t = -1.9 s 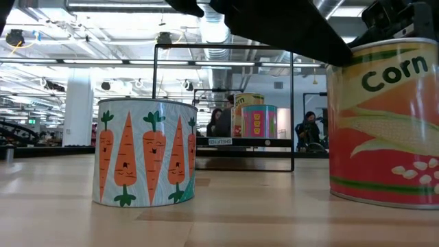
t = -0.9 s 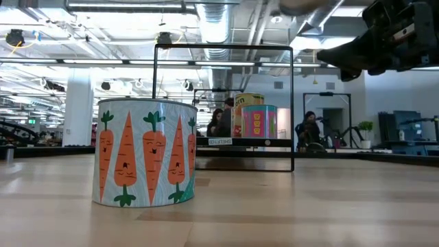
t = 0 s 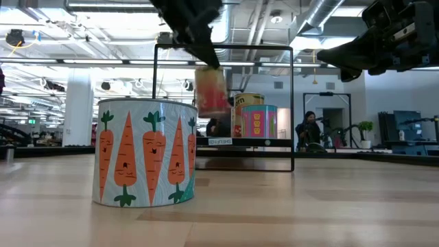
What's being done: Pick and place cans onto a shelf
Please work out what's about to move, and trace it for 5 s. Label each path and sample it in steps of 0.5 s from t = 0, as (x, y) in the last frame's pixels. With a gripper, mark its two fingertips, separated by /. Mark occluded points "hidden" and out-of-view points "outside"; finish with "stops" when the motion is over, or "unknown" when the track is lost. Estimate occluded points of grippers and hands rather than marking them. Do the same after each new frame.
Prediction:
red and yellow corn can: (212, 92) (213, 108) (209, 113) (207, 114) stops
robot's left gripper: (218, 66)/(218, 66) (218, 81)/(218, 81) (216, 89)/(216, 89) (213, 92)/(213, 92) (217, 89)/(217, 89) (221, 55)/(222, 55) outside outside outside outside outside

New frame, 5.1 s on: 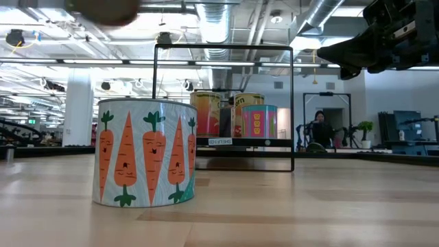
green oranges can: (104, 2) (149, 36) (194, 70) (210, 97) (209, 108) (209, 108) (206, 110) (207, 112) (207, 112) (212, 119) (214, 121)
robot's left gripper: outside outside (215, 54)/(215, 54) (216, 84)/(216, 84) (219, 94)/(219, 94) (220, 93)/(220, 93) (219, 97)/(219, 97) (220, 99)/(221, 98) (218, 100)/(219, 99) (216, 100)/(221, 98) (221, 75)/(221, 75)

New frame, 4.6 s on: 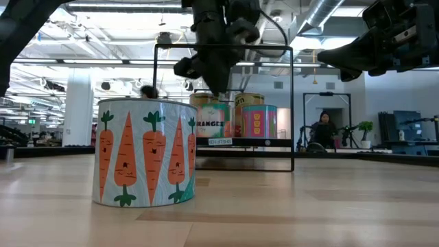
robot's left gripper: (217, 96)/(222, 94) (221, 75)/(221, 75) (214, 69)/(214, 69) (228, 57)/(228, 57) (210, 86)/(210, 86) (207, 98)/(207, 98) (211, 99)/(211, 99) (213, 98)/(213, 98) (219, 79)/(219, 79) (204, 31)/(204, 31) (154, 1)/(153, 1)
robot's right gripper: (320, 58)/(320, 58) (320, 57)/(320, 57) (326, 55)/(325, 55) (341, 46)/(340, 47) (333, 49)/(333, 50) (315, 30)/(314, 30) (306, 39)/(306, 39) (302, 43)/(302, 43) (299, 38)/(299, 38) (303, 59)/(303, 59) (304, 57)/(304, 57)

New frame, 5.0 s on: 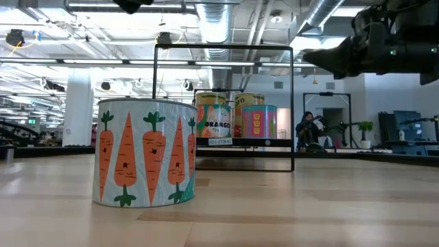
white carrot can: (145, 152) (145, 152) (145, 152) (144, 152) (142, 152) (139, 152) (139, 152) (139, 152) (131, 151) (119, 150) (116, 150)
robot's left gripper: (154, 1)/(153, 1) (119, 65)/(104, 59) (131, 90)/(106, 86) (141, 97)/(123, 95) (126, 111)/(125, 111) (161, 87)/(153, 85) (163, 69)/(163, 69) (144, 98)/(144, 98) (134, 125)/(134, 125) (125, 101)/(125, 101) (96, 92)/(78, 90)
robot's right gripper: (304, 57)/(304, 57) (305, 58)/(305, 58) (306, 65)/(305, 65) stops

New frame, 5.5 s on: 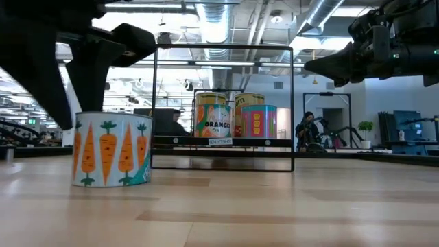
white carrot can: (112, 149) (115, 95) (169, 11) (187, 60) (191, 112) (201, 124) hidden hidden hidden hidden hidden
robot's left gripper: (94, 126)/(71, 128) (90, 70)/(89, 70) outside (183, 50)/(183, 50) (191, 106)/(191, 106) (204, 113)/(204, 114) (207, 112)/(207, 112) (207, 113)/(206, 113) (200, 102)/(199, 102) (183, 114)/(183, 114) (192, 106)/(192, 106)

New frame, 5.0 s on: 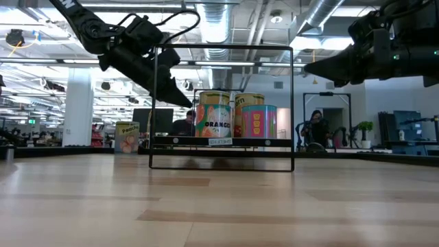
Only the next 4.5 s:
peaches can: (127, 138) (127, 138) (127, 138) (127, 138) (127, 138) (127, 138) (128, 138) (128, 138) (152, 113) (198, 94)
robot's left gripper: (192, 107)/(192, 107) (199, 94)/(199, 94) (198, 85)/(198, 85) (160, 89)/(160, 89) (133, 104)/(133, 104) (129, 119)/(131, 122) (127, 126)/(128, 129) (127, 125)/(127, 125) (148, 95)/(148, 95) (193, 75)/(193, 75)
robot's right gripper: (306, 68)/(305, 68) (312, 63)/(312, 63) (313, 60)/(313, 60) (312, 63)/(312, 64) stops

